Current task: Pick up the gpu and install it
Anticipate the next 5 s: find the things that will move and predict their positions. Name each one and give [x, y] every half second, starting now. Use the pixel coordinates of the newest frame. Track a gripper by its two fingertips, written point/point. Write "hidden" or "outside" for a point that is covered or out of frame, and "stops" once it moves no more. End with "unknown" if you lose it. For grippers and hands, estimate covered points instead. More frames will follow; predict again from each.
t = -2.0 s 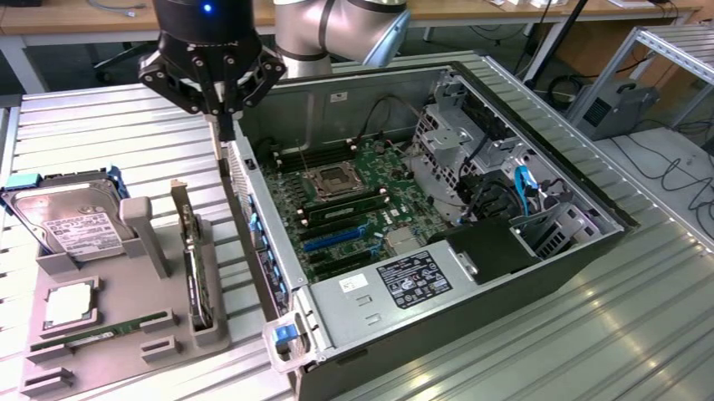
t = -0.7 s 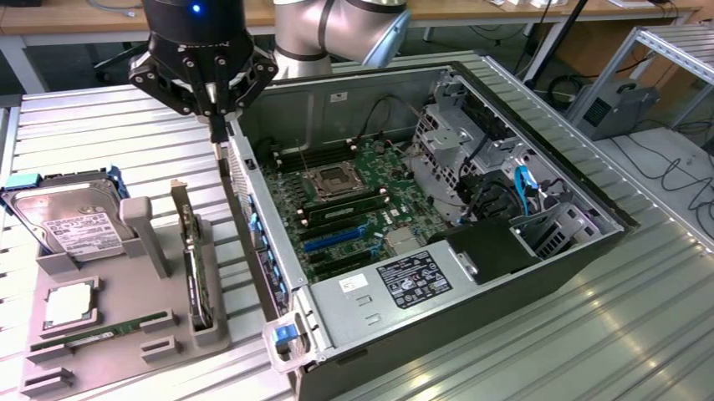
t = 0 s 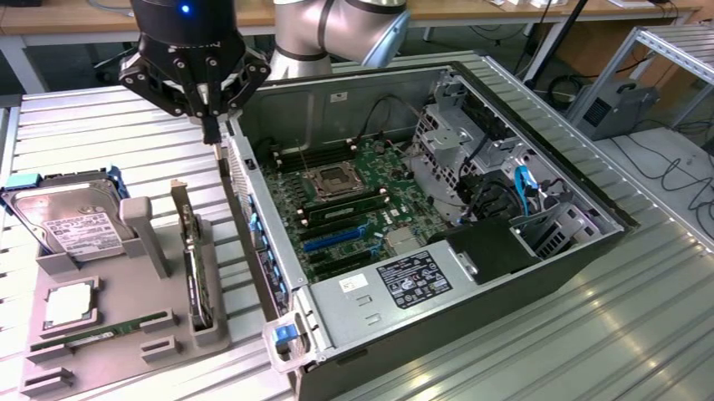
black two-finger gripper: [209, 143]/[216, 141] [207, 143]/[214, 142] [205, 144]/[213, 143] [206, 146]/[213, 144] [206, 150]/[215, 149] [207, 153]/[215, 152] [208, 155]/[215, 154] stops

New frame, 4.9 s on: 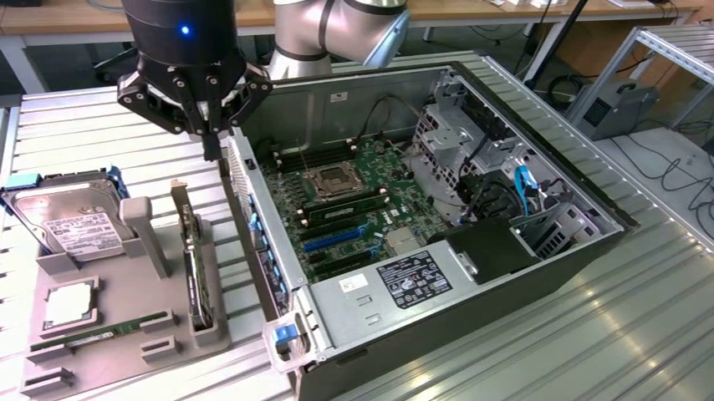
black two-finger gripper: [209, 159]/[216, 158] [209, 160]/[217, 159] [209, 167]/[218, 166] [211, 175]/[219, 174] [212, 181]/[220, 180] [212, 182]/[220, 181] [212, 183]/[220, 182] [213, 185]/[220, 184] [213, 188]/[221, 186] stops

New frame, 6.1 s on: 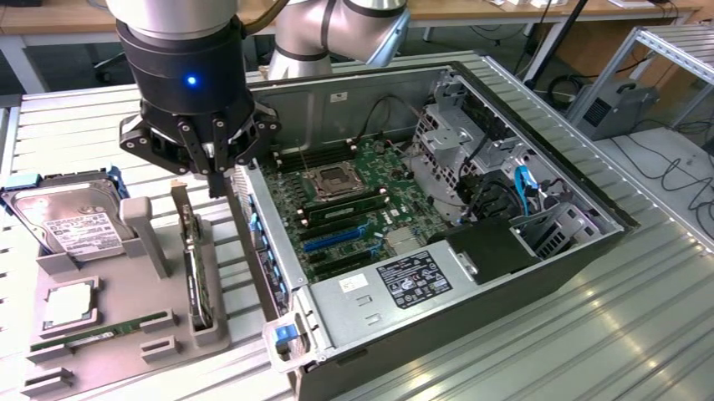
black two-finger gripper: [213, 196]/[221, 195] [213, 199]/[221, 197] [213, 201]/[221, 200] [213, 203]/[221, 202] [213, 205]/[222, 204] [213, 207]/[222, 206] [213, 209]/[222, 208] [214, 211]/[223, 210] [214, 213]/[223, 212] stops

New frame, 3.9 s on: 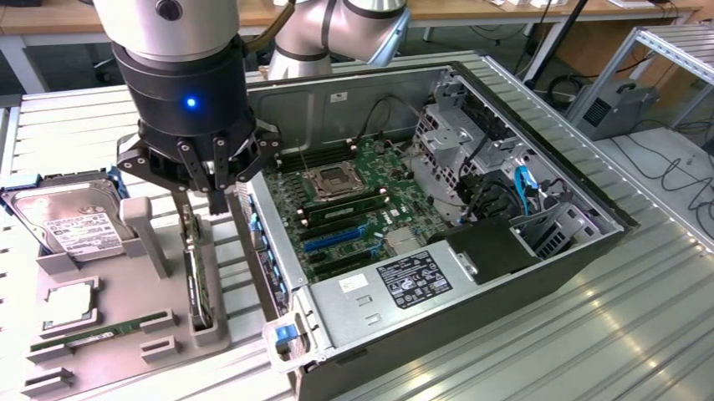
black two-finger gripper: [214, 213]/[223, 212] [214, 215]/[223, 214] [214, 217]/[223, 216] [214, 219]/[223, 217] [214, 221]/[223, 219] [214, 222]/[223, 219] [214, 222]/[223, 219] [213, 222]/[225, 219] [205, 224]/[232, 219] [196, 226]/[239, 218] [196, 226]/[239, 218]

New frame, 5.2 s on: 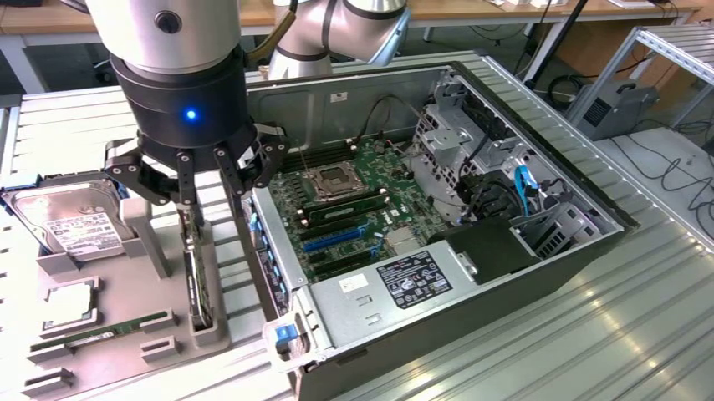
black two-finger gripper: [196, 226]/[239, 218] [196, 226]/[238, 218] [193, 227]/[236, 219] [190, 228]/[233, 219] [187, 228]/[230, 220] [183, 229]/[226, 220] [179, 230]/[222, 222] [176, 231]/[218, 223] [172, 232]/[215, 224] [169, 233]/[212, 225] [166, 234]/[208, 226]

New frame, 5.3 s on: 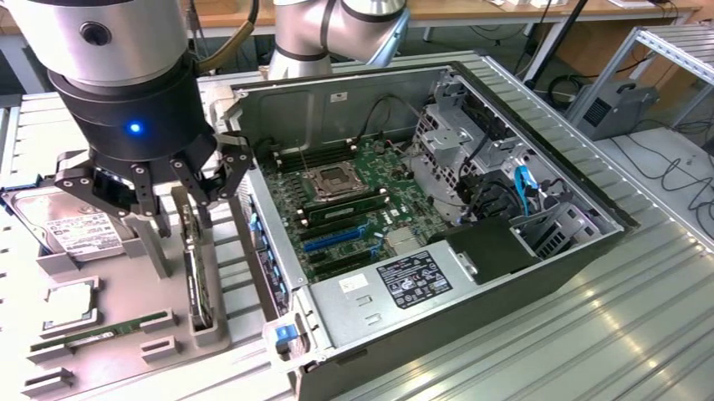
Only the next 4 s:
black two-finger gripper: [164, 235]/[206, 226] [162, 236]/[205, 227] [160, 236]/[203, 228] [158, 237]/[201, 229] [157, 238]/[199, 230] [155, 238]/[197, 231] stops

